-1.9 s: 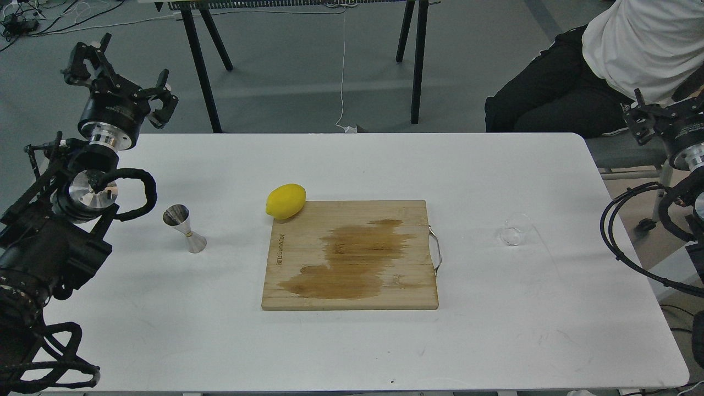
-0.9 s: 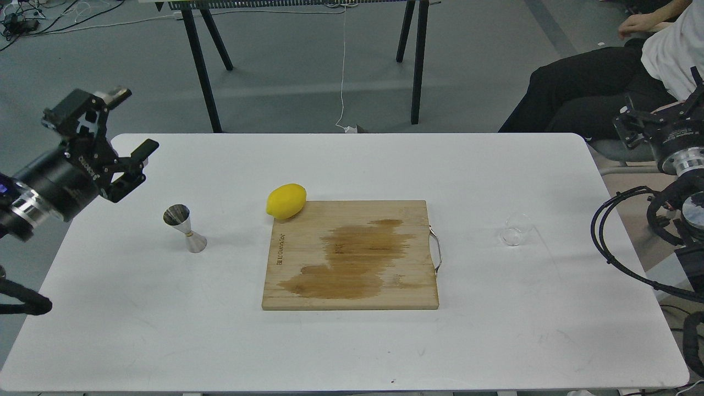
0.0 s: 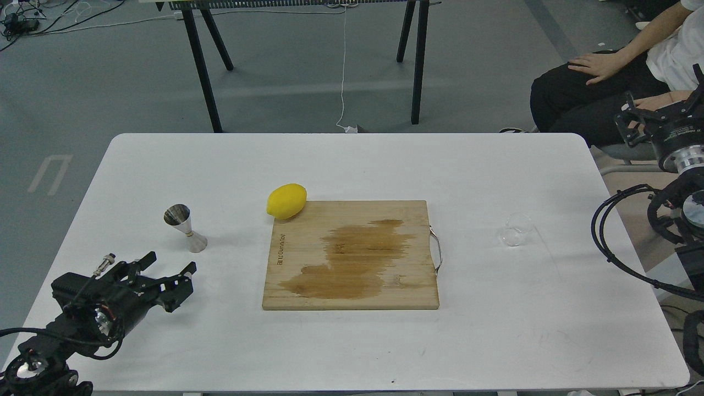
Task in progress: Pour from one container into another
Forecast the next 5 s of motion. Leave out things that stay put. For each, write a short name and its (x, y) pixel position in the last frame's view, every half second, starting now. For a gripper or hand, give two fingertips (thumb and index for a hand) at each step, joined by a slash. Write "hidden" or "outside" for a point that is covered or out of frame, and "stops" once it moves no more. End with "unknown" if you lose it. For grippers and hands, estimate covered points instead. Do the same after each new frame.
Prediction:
steel jigger: (185, 228) (185, 228) (252, 220) (319, 213) (373, 216) (367, 223) (364, 228) stops
human hand on the left: (586, 84)/(568, 67) (612, 82)/(591, 65) (608, 80)/(586, 62) (604, 77)/(582, 60) (597, 75)/(578, 58) stops
robot's left gripper: (189, 261)/(153, 252) (192, 223)/(177, 220) (192, 207)/(188, 206) (305, 149)/(302, 147) (372, 221)/(367, 217) (371, 224)/(356, 211) (377, 230)/(350, 208) (394, 205)/(360, 179) (316, 68)/(280, 74) (187, 12)/(216, 59) (156, 52)/(203, 85)
robot's right gripper: (689, 74)/(628, 97) (693, 73)/(632, 97) (695, 74)/(634, 98) outside/(642, 97) outside/(644, 99) outside/(643, 100) outside/(644, 100) outside/(652, 98) outside/(661, 96) (696, 112)/(634, 135) (618, 215)/(566, 227)

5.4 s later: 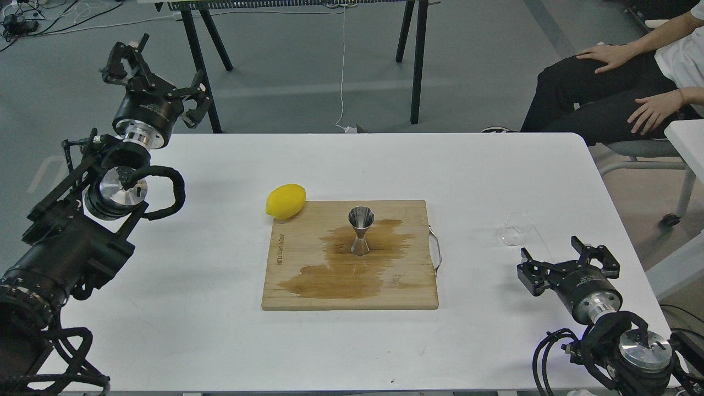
small clear glass cup: (515, 231) (515, 231) (515, 231) (512, 225) (475, 182) (408, 165) (373, 184) stops
human hand on the right: (636, 100)/(627, 121) (636, 100)/(627, 122) (635, 101)/(627, 122) (635, 101)/(627, 122) (636, 101)/(628, 122) (635, 101)/(627, 121) (635, 101)/(627, 122) (635, 101)/(627, 122) (635, 101)/(627, 122) (632, 101)/(625, 120) (621, 103)/(617, 119)
robot's left gripper: (155, 51)/(202, 84) (145, 51)/(192, 85) (146, 52)/(193, 85) (136, 57)/(183, 90) (134, 53)/(181, 86) (133, 52)/(180, 85) (130, 52)/(178, 86) (123, 51)/(171, 85) stops
robot's right gripper: (566, 241)/(521, 250) (539, 237)/(497, 242) (530, 233)/(494, 238) (520, 229)/(501, 231) (502, 169)/(485, 175) (398, 159)/(387, 175) (368, 175)/(364, 192) (376, 167)/(374, 184) (374, 171)/(375, 185) (376, 169)/(379, 183) (369, 171)/(373, 183)

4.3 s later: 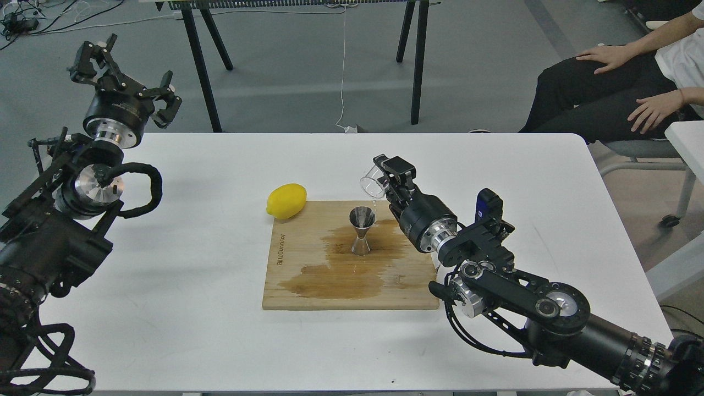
small clear glass cup: (375, 184) (370, 184) (365, 184) (376, 180) (428, 166) (470, 178) (492, 201) (514, 224) (518, 229) stops
human hand on the left: (594, 73)/(575, 58) (588, 77)/(568, 65) (582, 81)/(562, 72) (576, 85)/(555, 77) (570, 86)/(549, 79) stops
human hand on the right: (636, 100)/(627, 120) (625, 103)/(619, 120) (614, 105)/(612, 119) (605, 107)/(605, 119) stops
robot's right gripper: (379, 166)/(381, 180) (371, 171)/(375, 184) (364, 173)/(369, 184) (353, 174)/(360, 182) (417, 144)/(415, 159) (501, 193)/(486, 205) (514, 216)/(494, 221) (523, 227)/(497, 232) (523, 227)/(499, 231) (526, 229)/(502, 233) (527, 230)/(495, 236)

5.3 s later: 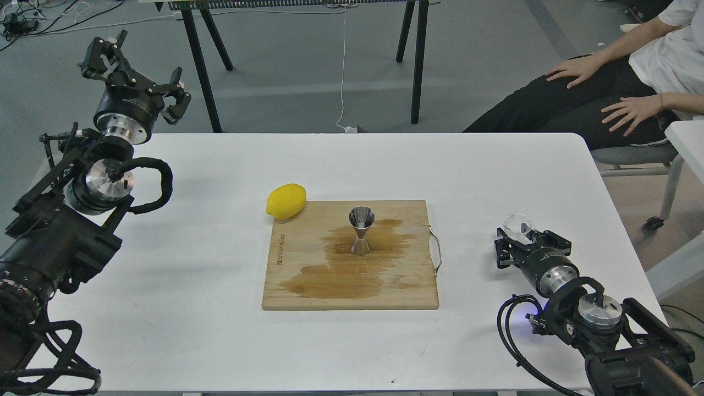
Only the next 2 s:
robot's right gripper: (526, 230)/(496, 235) (529, 226)/(494, 233) (535, 232)/(496, 238) (532, 206)/(492, 214) (557, 76)/(508, 101)

